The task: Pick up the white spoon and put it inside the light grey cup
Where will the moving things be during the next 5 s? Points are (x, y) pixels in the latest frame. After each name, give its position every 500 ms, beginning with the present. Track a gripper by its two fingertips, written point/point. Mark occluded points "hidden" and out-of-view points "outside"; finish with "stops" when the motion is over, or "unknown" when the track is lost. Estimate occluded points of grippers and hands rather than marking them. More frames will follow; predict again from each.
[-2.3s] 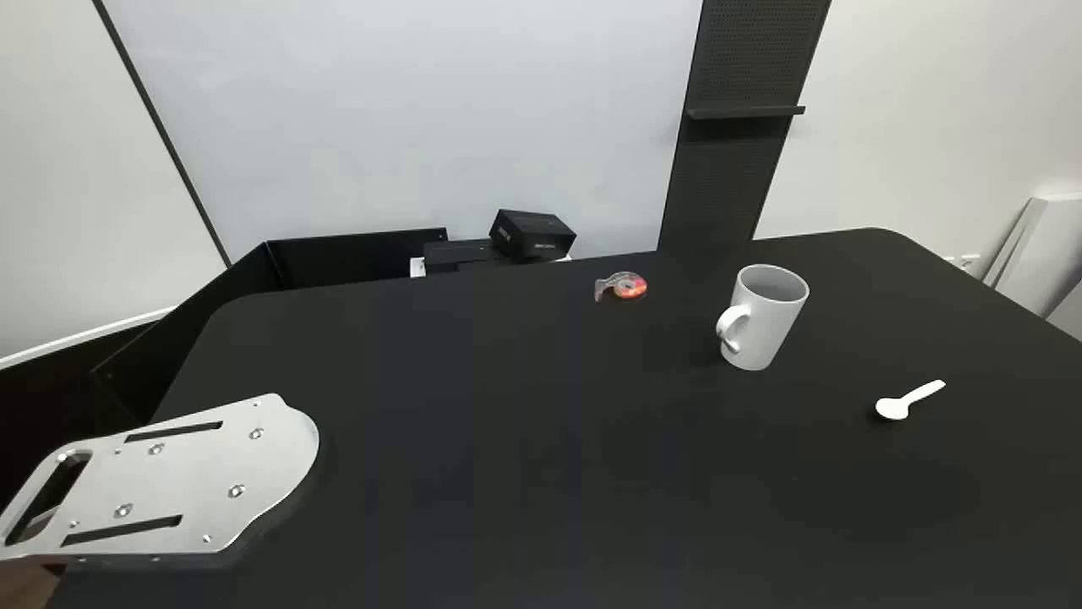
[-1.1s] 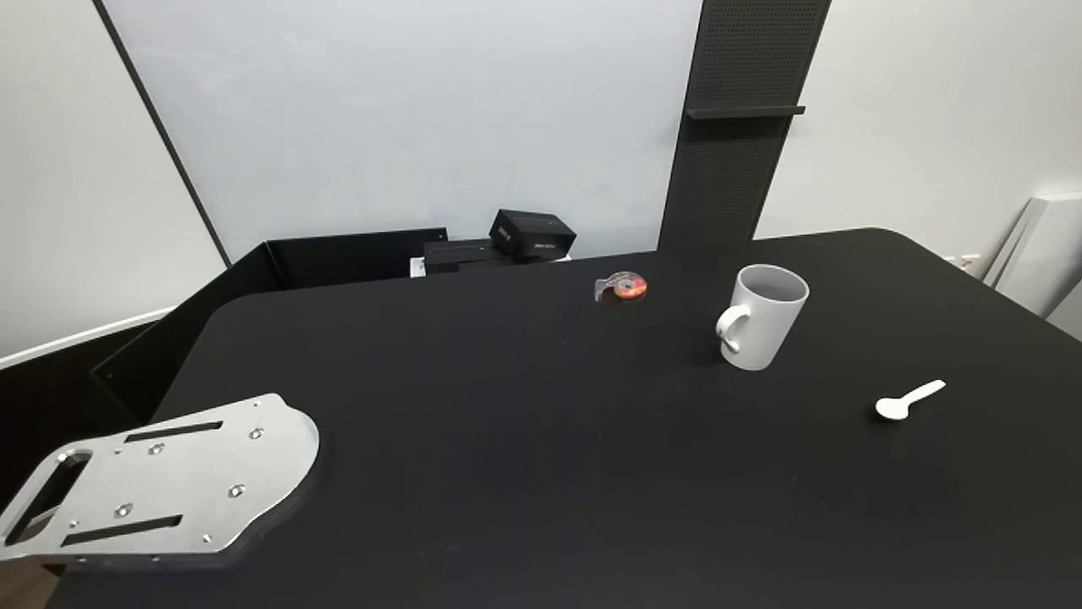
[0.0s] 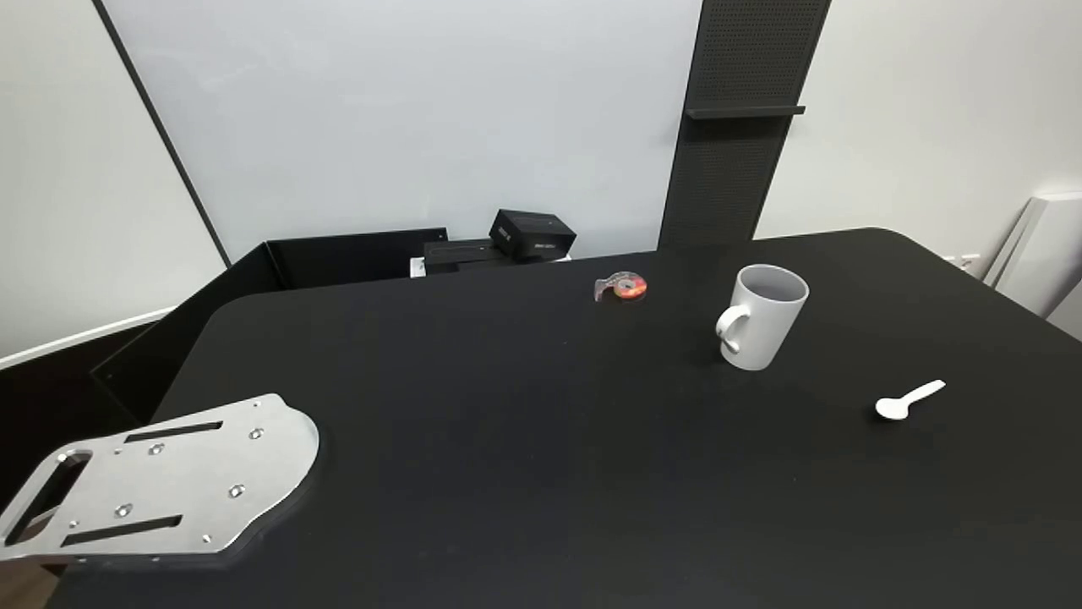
gripper: outside outside/(1035, 81) (1047, 171)/(963, 125) (1038, 201)/(950, 157) (1039, 201)/(950, 157) (1043, 234)/(953, 191) (1043, 273)/(954, 231) (1031, 301)/(944, 259) (1005, 328)/(927, 285) (1003, 364)/(924, 321) (994, 377)/(915, 334)

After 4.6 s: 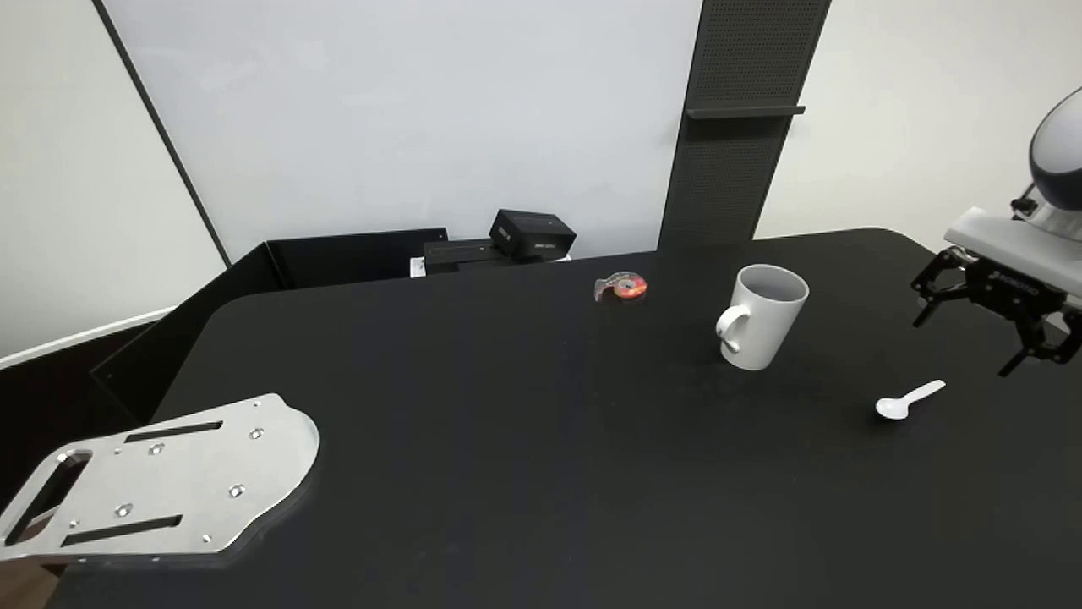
white plastic spoon: (910, 401) (910, 401) (910, 401) (910, 401) (910, 401) (910, 401) (910, 401) (910, 401) (907, 395) (906, 371) (899, 335)
gripper: (1002, 369)/(923, 326) (994, 378)/(915, 336) (998, 382)/(918, 339) (998, 382)/(918, 340) (987, 395)/(908, 352) (960, 405)/(888, 361) (946, 413)/(877, 370) (924, 411)/(888, 388) (911, 400)/(900, 393) (916, 376)/(905, 369) (911, 342)/(901, 335)

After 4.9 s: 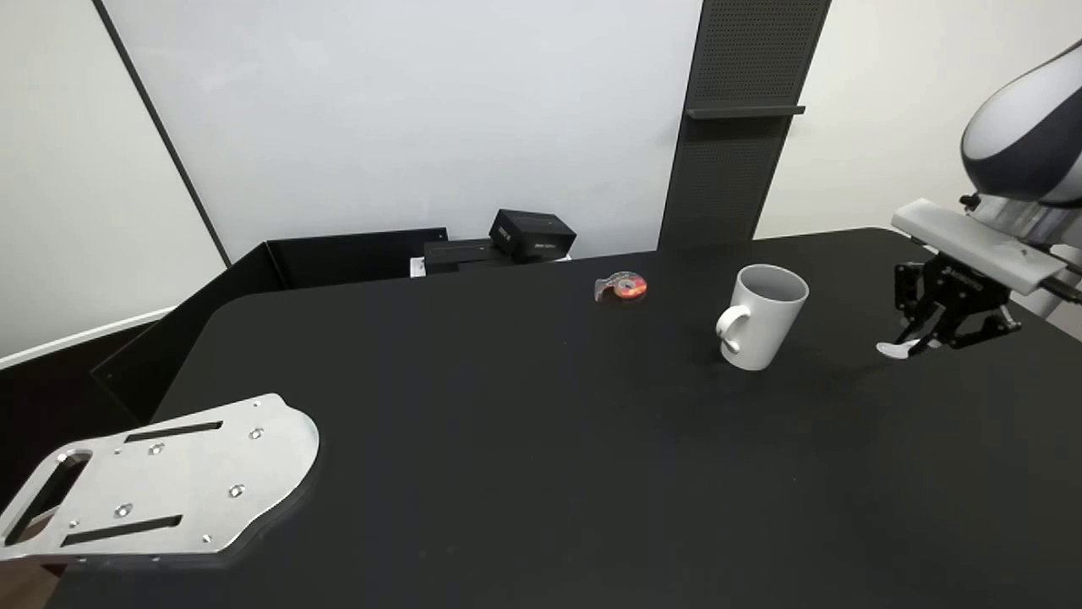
white plastic spoon: (906, 348) (878, 299) (852, 268) (827, 240) (809, 239) (801, 237) (797, 235) (792, 238) (778, 262) (758, 298) (759, 313)
gripper: (915, 354)/(905, 346) (884, 308)/(876, 300) (850, 271)/(843, 262) (831, 253)/(823, 244) (811, 254)/(803, 245) (803, 255)/(796, 245) (797, 250)/(790, 241) (797, 249)/(790, 240) (780, 274)/(773, 266) (780, 295)/(760, 270) (795, 280)/(754, 229)

